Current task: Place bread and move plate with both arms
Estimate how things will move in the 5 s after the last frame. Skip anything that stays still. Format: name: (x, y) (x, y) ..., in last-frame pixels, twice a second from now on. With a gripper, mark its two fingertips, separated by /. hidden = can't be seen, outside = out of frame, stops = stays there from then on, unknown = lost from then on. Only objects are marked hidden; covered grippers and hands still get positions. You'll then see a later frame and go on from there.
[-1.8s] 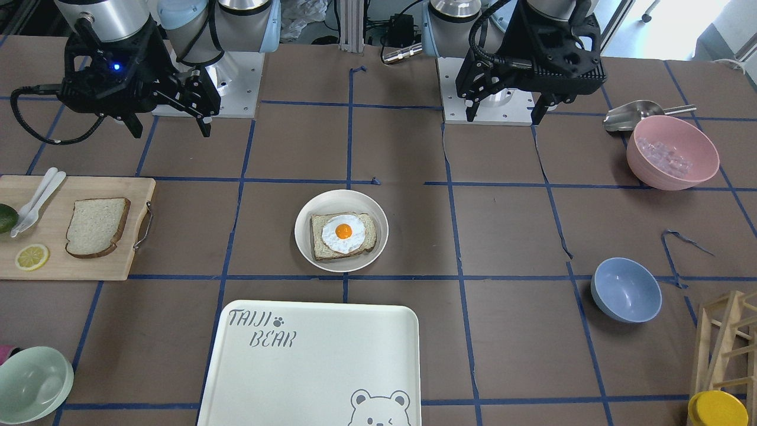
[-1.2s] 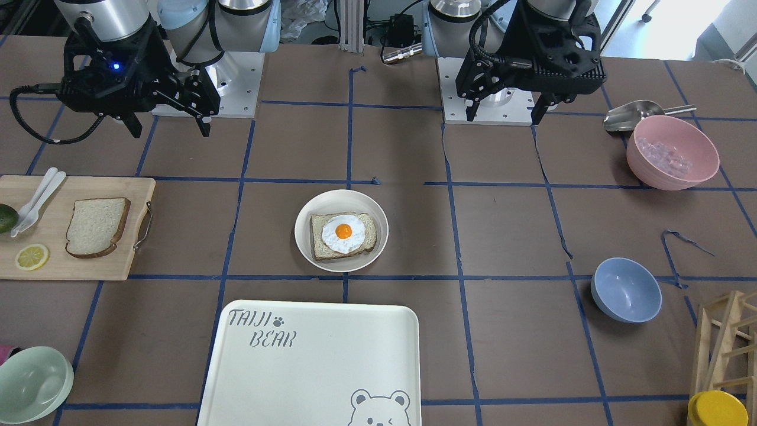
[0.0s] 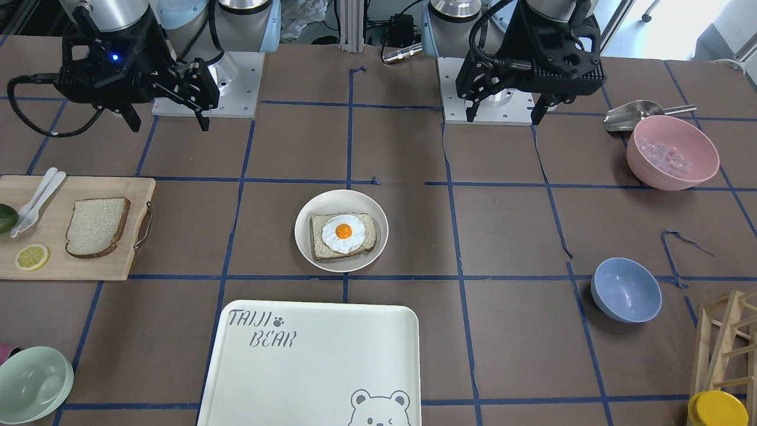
robot's left gripper: (531, 121)/(471, 118) (531, 120)/(471, 118) (531, 120)/(471, 118) (531, 121)/(471, 118) (531, 122)/(471, 120) (517, 142)/(461, 142) (473, 177)/(425, 180) (435, 195)/(394, 200) (427, 202)/(386, 205) (452, 209)/(408, 211) (471, 159)/(418, 159)
robot's right gripper: (205, 127)/(142, 128) (207, 127)/(145, 128) (206, 127)/(144, 127) (205, 129)/(143, 129) (206, 135)/(145, 136) (198, 149)/(137, 148) (157, 182)/(103, 174) (124, 232)/(84, 222) (121, 246)/(95, 238) stops

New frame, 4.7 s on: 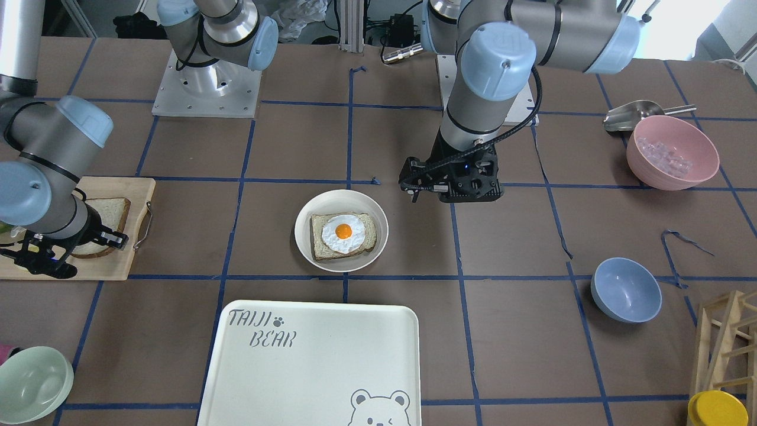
plain bread slice: (97, 226) (97, 221) (96, 217) (114, 212) (191, 206) (268, 200) (300, 205) (315, 214) (330, 223) stops
robot's left gripper: (464, 194)/(417, 195) (470, 141)/(414, 139) (488, 129)/(431, 128) (525, 133)/(467, 132) (526, 131)/(469, 131) (526, 131)/(468, 131) (526, 131)/(469, 131) (526, 131)/(469, 131) (526, 131)/(468, 130) (518, 145)/(463, 145) (493, 183)/(446, 184)
robot's right gripper: (119, 244)/(94, 235) (121, 243)/(98, 235) (113, 237)/(110, 236) (107, 217)/(104, 216) (142, 200)/(139, 199) (271, 198)/(269, 196) (333, 213)/(331, 212) (344, 228)/(342, 227) (350, 233)/(347, 230) (362, 233)/(349, 224) (322, 229)/(274, 216)

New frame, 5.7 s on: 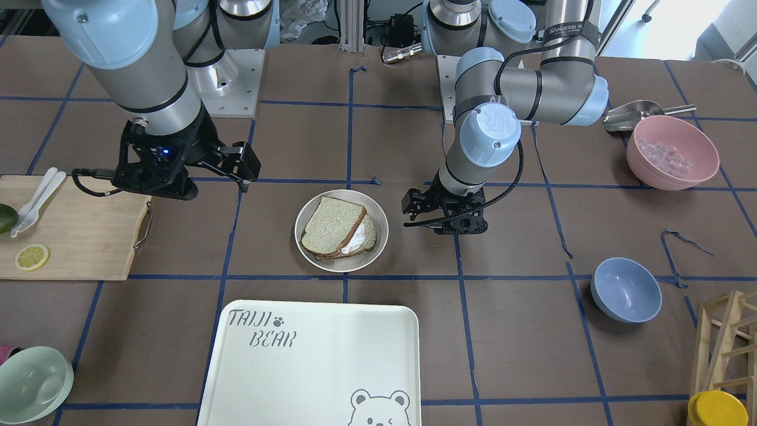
plain bread slice: (334, 226) (334, 226) (334, 226) (335, 231) (337, 250) (338, 271) (328, 316) (318, 357) (317, 359) stops
round white plate: (341, 231) (341, 231) (342, 231) (344, 235) (348, 254) (352, 273) (342, 318) (332, 360) (330, 361) stops
bread slice with fried egg: (343, 234) (343, 234) (344, 234) (346, 239) (351, 258) (355, 278) (345, 322) (336, 363) (334, 365) stops
robot's left gripper: (454, 215)/(414, 216) (418, 217)/(379, 220) (413, 223)/(377, 225) (399, 228)/(389, 228) (392, 236)/(390, 236) (402, 259)/(400, 259) (401, 306)/(399, 306) (387, 348)/(385, 348) (383, 352)/(378, 352) (404, 308)/(369, 307) (443, 196)/(392, 195)
robot's right gripper: (245, 186)/(188, 179) (218, 174)/(159, 165) (216, 169)/(153, 167) (214, 166)/(151, 166) (212, 158)/(148, 158) (211, 153)/(146, 153) stops

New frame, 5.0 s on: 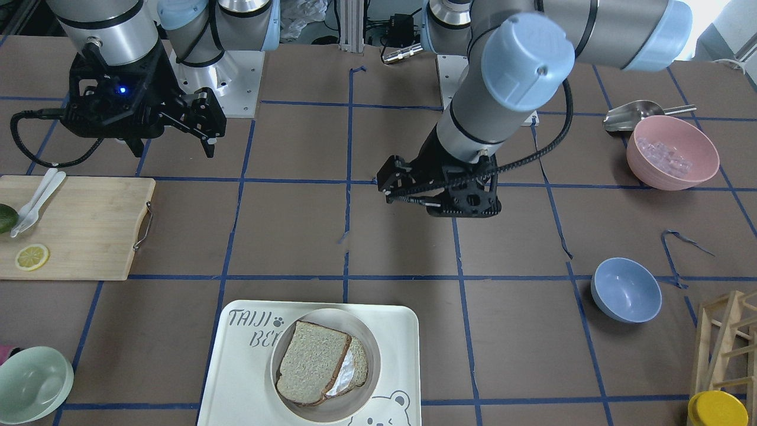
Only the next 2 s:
robot's left gripper: (442, 200)/(391, 198) (464, 126)/(409, 123) (495, 119)/(438, 117) (530, 134)/(472, 130) (533, 134)/(474, 130)

